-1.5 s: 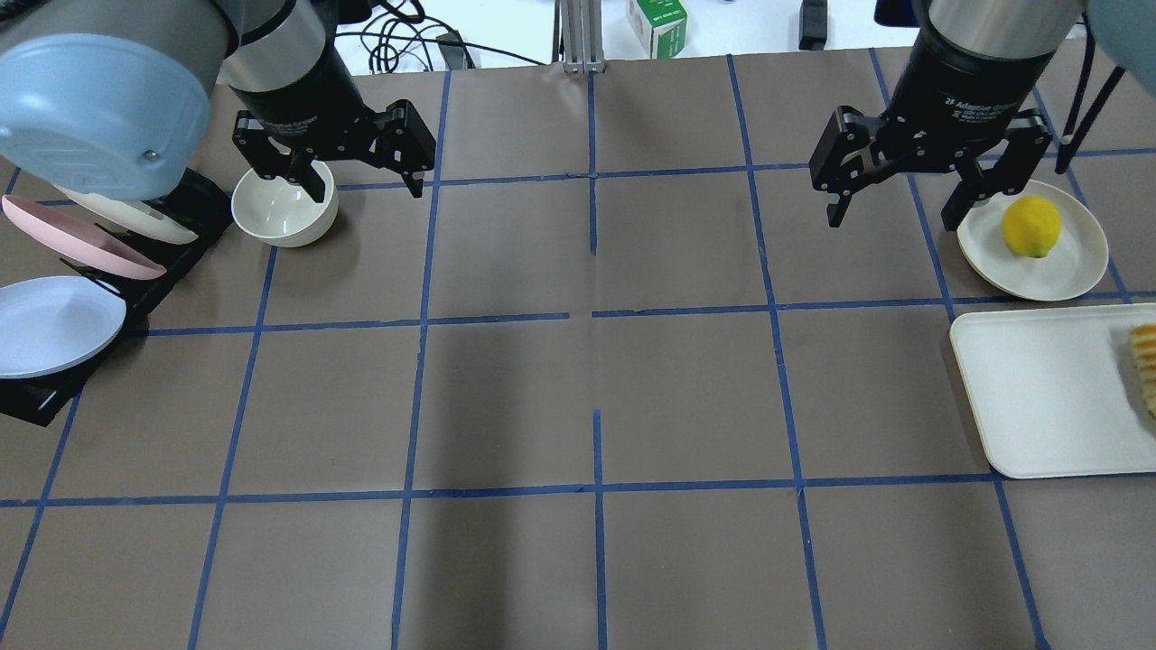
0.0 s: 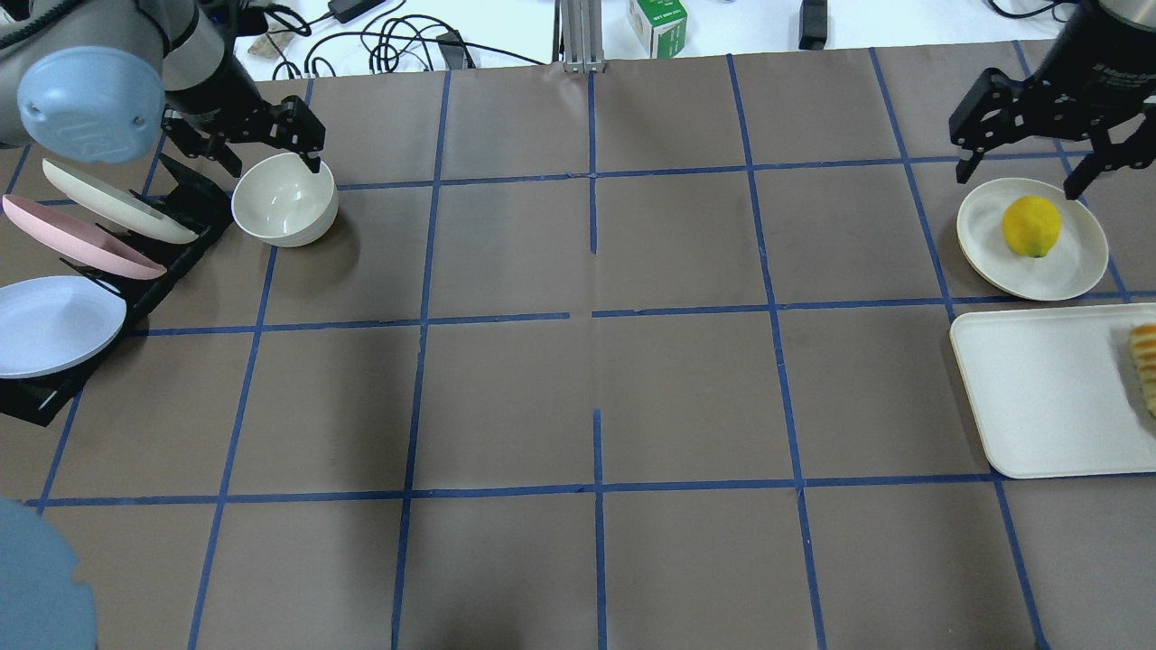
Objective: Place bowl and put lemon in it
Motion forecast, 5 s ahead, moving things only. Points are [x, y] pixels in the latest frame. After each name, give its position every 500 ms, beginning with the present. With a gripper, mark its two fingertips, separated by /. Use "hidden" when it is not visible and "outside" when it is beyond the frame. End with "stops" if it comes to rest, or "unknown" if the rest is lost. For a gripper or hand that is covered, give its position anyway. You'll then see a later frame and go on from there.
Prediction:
white bowl: [284, 200] [284, 200] [284, 200] [296, 207] [295, 204] [392, 210] [525, 223] [584, 253] [588, 269] stops
yellow lemon: [1031, 226] [1031, 226] [1031, 226] [1031, 226] [1031, 226] [1043, 224] [1039, 210] [965, 192] [852, 193] [751, 205] [661, 222]
robot's left gripper: [242, 172]/[313, 168] [229, 200]/[287, 199] [233, 212]/[279, 210] [252, 211]/[255, 211] [248, 204]/[248, 204] [326, 211]/[326, 211] [492, 229]/[492, 229] [533, 264]/[533, 264] [523, 276]/[549, 272] [442, 223]/[510, 216] [370, 208]/[452, 207]
robot's right gripper: [968, 178]/[1068, 192] [1039, 173]/[1125, 175] [1033, 193]/[1106, 189] [1014, 210]/[1083, 206] [1005, 219]/[1068, 218] [1018, 224]/[1059, 223] [1020, 207]/[1065, 205] [940, 186]/[986, 182] [809, 191]/[856, 190] [716, 202]/[762, 202] [639, 218]/[682, 219]

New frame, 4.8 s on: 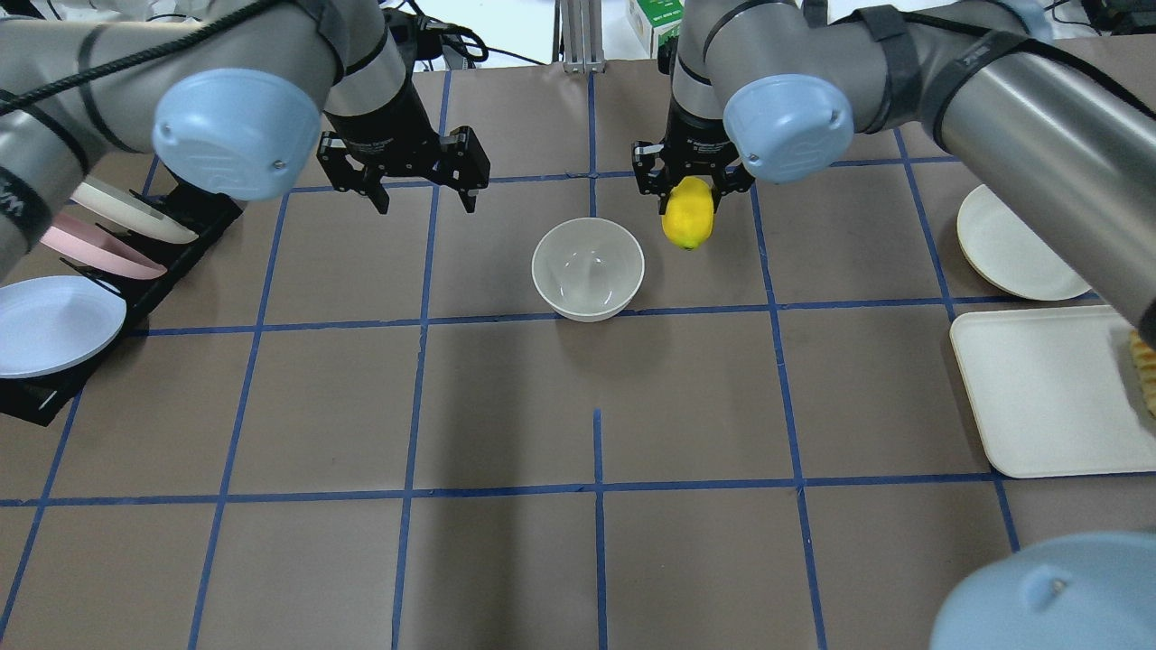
yellow lemon: [688, 213] [625, 238] [601, 259] [595, 271] [590, 279] stops
robot's left gripper: [390, 208]/[468, 206] [356, 220]/[441, 220] [344, 215]/[428, 213] [340, 205]/[425, 203] [339, 206]/[425, 204] [338, 205]/[424, 203] [338, 204]/[424, 202] [338, 202]/[423, 200] [331, 202]/[416, 199] [312, 223]/[401, 220] [306, 227]/[396, 224]
robot's right gripper: [665, 211]/[709, 210] [599, 236]/[641, 238] [581, 255]/[621, 257] [576, 265]/[615, 267] [575, 274]/[613, 276] [564, 257]/[626, 261] [619, 209]/[694, 217] [742, 185]/[831, 196] [802, 199]/[900, 205] [835, 205]/[935, 212] [838, 196]/[938, 205]

